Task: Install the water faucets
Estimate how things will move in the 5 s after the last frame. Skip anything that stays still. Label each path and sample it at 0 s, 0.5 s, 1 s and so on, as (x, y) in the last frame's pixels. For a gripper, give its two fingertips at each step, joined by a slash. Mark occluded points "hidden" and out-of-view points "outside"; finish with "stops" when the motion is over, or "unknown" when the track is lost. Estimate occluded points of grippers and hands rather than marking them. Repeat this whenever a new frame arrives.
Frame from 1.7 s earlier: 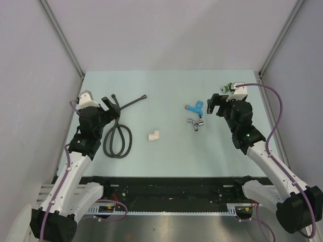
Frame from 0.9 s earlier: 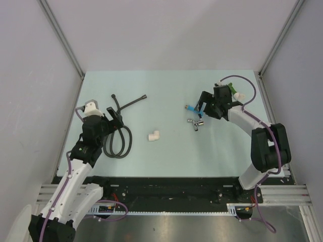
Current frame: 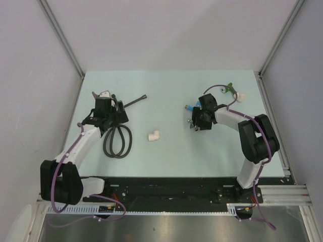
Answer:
dark grey flexible hose: (120, 131) (120, 131) (120, 131) (120, 131) (120, 132) (128, 134) (136, 145) (138, 150) stops
chrome metal faucet: (196, 123) (198, 128) (199, 133) (200, 137) (199, 136) (196, 134) stops
robot's left gripper: (110, 123)/(126, 118) (110, 115)/(123, 110) (119, 96)/(131, 98) (127, 103)/(133, 104) (133, 104)/(133, 104) (138, 96)/(138, 97) (155, 123)/(156, 123) (156, 126)/(157, 126) (155, 125)/(156, 126) (158, 125)/(158, 125) (150, 123)/(160, 134)
robot's right gripper: (191, 127)/(201, 129) (196, 131)/(197, 131) (200, 141)/(200, 141) (198, 143)/(199, 143) (197, 142)/(198, 142) (188, 128)/(201, 130) (173, 108)/(182, 108) (166, 113)/(170, 113) (169, 114)/(171, 114) (173, 113)/(174, 113) (171, 110)/(172, 110)

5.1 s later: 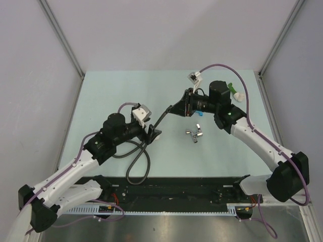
robot's left gripper: (151, 119)/(161, 131) (154, 110)/(164, 124) (162, 111)/(167, 120) (163, 115)/(163, 115) (156, 107)/(156, 107) (157, 105)/(157, 105) (156, 103)/(156, 103) (153, 102)/(153, 102) (156, 104)/(156, 104) (161, 107)/(161, 107) (163, 109)/(163, 109)
robot's right gripper: (168, 110)/(170, 109) (164, 117)/(166, 115) (161, 117)/(163, 115) (161, 115)/(167, 107) (165, 122)/(172, 112) (152, 124)/(157, 116) (150, 121)/(151, 121) (159, 124)/(163, 117) (161, 116)/(165, 107) (163, 108)/(167, 99) (163, 100)/(167, 93)

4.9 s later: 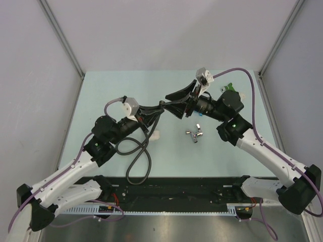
dark grey flexible hose: (138, 146) (139, 146) (139, 147) (139, 147) (139, 147) (138, 147) (138, 148) (137, 149) (137, 151) stops
robot's left gripper: (163, 109)/(163, 109) (163, 111)/(163, 111) (164, 112)/(164, 112) (164, 112)/(164, 112) (162, 110)/(165, 115) (162, 106)/(167, 114) (165, 109)/(165, 109) (160, 111)/(160, 111) (157, 121)/(157, 121) (159, 126)/(159, 126) (159, 127)/(159, 127)
robot's right gripper: (162, 104)/(166, 96) (163, 97)/(168, 92) (162, 106)/(166, 103) (162, 108)/(165, 105) (163, 108)/(165, 106) (162, 109)/(164, 107) (162, 107)/(164, 105) (177, 102)/(187, 96) (194, 111)/(208, 111) (194, 133)/(202, 132) (188, 132)/(194, 129)

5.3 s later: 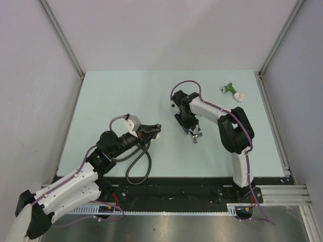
dark grey flexible hose: (137, 153) (137, 154) (137, 154) (137, 152) (139, 150) (140, 148) stops
chrome metal faucet: (195, 134) (196, 136) (195, 136) (187, 102) (181, 86) (171, 92) (168, 94) stops
robot's left gripper: (159, 128)/(159, 128) (160, 129)/(160, 129) (159, 128)/(159, 128) (162, 119)/(162, 120) (165, 112)/(165, 112) (166, 111)/(166, 111) (166, 110)/(166, 110) stops
robot's right gripper: (188, 133)/(193, 130) (190, 138)/(195, 134) (192, 136)/(194, 134) (183, 97)/(186, 95) (175, 83)/(178, 80) (165, 91)/(167, 87) (162, 95)/(164, 90) (161, 96)/(163, 92) stops

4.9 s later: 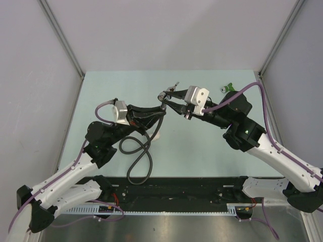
chrome metal faucet: (167, 96) (168, 96) (166, 94) (164, 92) (162, 91) (161, 88) (160, 87) (160, 89) (159, 89) (161, 90) (165, 95)
robot's left gripper: (164, 110)/(164, 110) (165, 109)/(165, 109) (164, 107)/(164, 107) (162, 105)/(162, 105) (160, 102)/(160, 102) (160, 100)/(160, 100) (158, 97)/(158, 97) (158, 97)/(158, 97) (155, 96)/(155, 96) (157, 100)/(157, 100) (158, 103)/(158, 103)
robot's right gripper: (161, 97)/(163, 92) (161, 97)/(163, 92) (160, 95)/(162, 91) (158, 93)/(160, 89) (156, 91)/(159, 87) (155, 89)/(159, 85) (154, 85)/(159, 83) (155, 86)/(159, 83) (147, 93)/(164, 81) (155, 95)/(172, 76) (182, 91)/(196, 70)

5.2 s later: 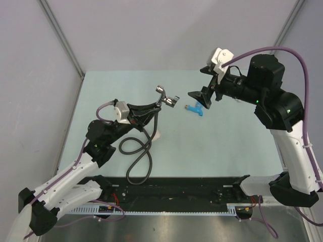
chrome metal faucet: (167, 98) (172, 113) (175, 123) (174, 117) (173, 111) (173, 109) (174, 108) (175, 107) (176, 108) (179, 110) (182, 111)
robot's left gripper: (159, 106)/(159, 106) (166, 119)/(166, 119) (168, 127)/(168, 127) (164, 119)/(164, 119) (164, 115)/(164, 115) (164, 113)/(164, 113) (165, 112)/(165, 112) (167, 111)/(167, 111) (168, 110)/(168, 110) (170, 111)/(170, 111) (174, 113)/(174, 113)
robot's right gripper: (188, 93)/(200, 71) (189, 107)/(190, 84) (183, 115)/(179, 95) (176, 118)/(175, 100) (167, 109)/(169, 96) (166, 105)/(171, 97) (168, 105)/(172, 100) (168, 103)/(171, 100) (171, 101)/(175, 101) (175, 102)/(180, 102) (174, 94)/(191, 96)

